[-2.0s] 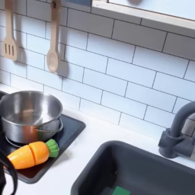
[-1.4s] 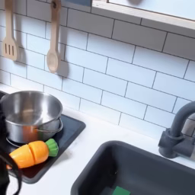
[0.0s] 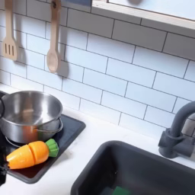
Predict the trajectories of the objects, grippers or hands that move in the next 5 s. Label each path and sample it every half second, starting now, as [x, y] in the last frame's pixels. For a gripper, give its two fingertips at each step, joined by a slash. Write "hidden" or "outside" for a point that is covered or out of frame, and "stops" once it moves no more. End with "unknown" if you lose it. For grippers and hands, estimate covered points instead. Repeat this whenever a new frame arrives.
gripper: outside outside outside outside outside outside outside outside/[11, 176] outside/[17, 177] outside/[21, 171] [2, 153]/[22, 166]

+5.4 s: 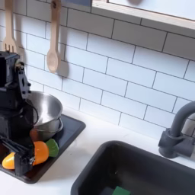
orange toy carrot: [31, 155] [31, 155] [31, 155] [31, 155] [31, 155] [30, 154] [30, 154] [30, 154] [21, 145] [13, 121] [6, 107]
gripper: [4, 155]/[23, 169] [10, 158]/[27, 173] [13, 160]/[30, 174] [13, 160]/[30, 174] [14, 159]/[32, 172] [17, 159]/[29, 169] [17, 159]/[29, 168] [16, 158]/[29, 167] [9, 150]/[23, 158] [1, 130]/[16, 137] outside/[4, 122]

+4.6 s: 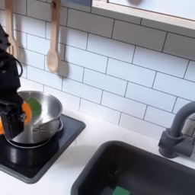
orange toy carrot: [11, 116] [5, 104] [7, 99] [10, 103] [17, 106] [24, 104] [28, 98] [33, 99] [36, 104] [40, 110] [43, 116]
stainless steel pot: [31, 117] [31, 117] [31, 117] [34, 118] [41, 122] [45, 124] stops
gripper: outside/[13, 132] outside/[2, 120] outside/[7, 111] outside/[7, 111] [8, 112]/[23, 115] [12, 112]/[27, 116] [16, 100]/[31, 104] [24, 101]/[40, 104] [30, 106]/[46, 109] [31, 114]/[47, 118] [32, 118]/[48, 122]

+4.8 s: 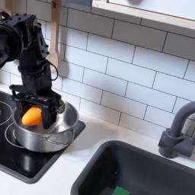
orange toy carrot: [43, 113] [44, 121] [45, 126] stops
gripper: [32, 118]/[47, 121] [32, 121]/[48, 125] [29, 121]/[51, 125] [28, 116]/[50, 120] [19, 101]/[43, 104] outside/[26, 101] outside outside outside outside outside

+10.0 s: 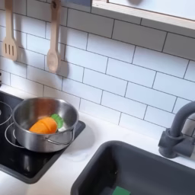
gripper: outside outside outside outside outside outside/[5, 128] outside/[19, 144] outside/[29, 139] [16, 131]/[45, 137] [21, 123]/[48, 128] [27, 111]/[53, 116]

